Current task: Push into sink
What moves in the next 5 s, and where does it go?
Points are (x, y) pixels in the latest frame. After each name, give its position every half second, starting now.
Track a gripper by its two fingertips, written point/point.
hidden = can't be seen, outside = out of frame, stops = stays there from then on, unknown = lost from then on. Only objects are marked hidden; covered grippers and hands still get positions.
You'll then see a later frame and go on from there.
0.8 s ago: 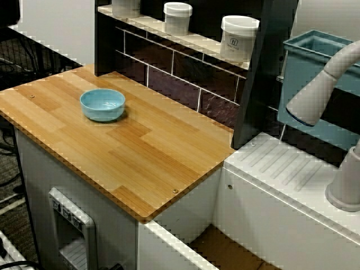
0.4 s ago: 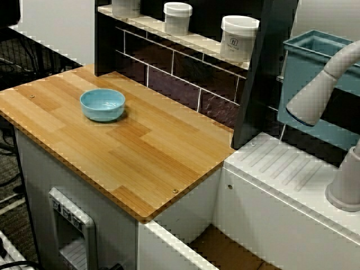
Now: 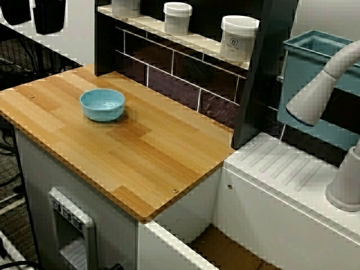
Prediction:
light blue bowl: (102, 105) (102, 105) (102, 105) (102, 105) (102, 105) (102, 105) (102, 105) (102, 105) (106, 115) (124, 143) (148, 161)
black robot gripper: (18, 23)/(49, 33) (36, 33)/(64, 43) (54, 43)/(78, 53) (68, 56)/(91, 66) (80, 69)/(103, 82) (91, 83)/(114, 97) (100, 96)/(123, 112) (104, 108)/(128, 125) (112, 120)/(136, 142) (134, 150)/(158, 176) (156, 174)/(180, 206)

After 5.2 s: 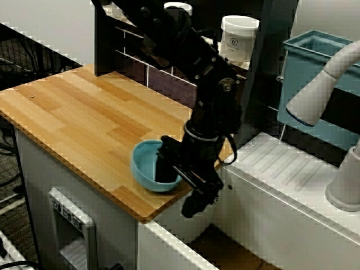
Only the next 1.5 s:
light blue bowl: (157, 165) (189, 197) (190, 214) (190, 214)
black robot gripper: (164, 182)/(188, 216) (184, 212)/(207, 244) (187, 227)/(210, 258) (187, 227)/(210, 258)

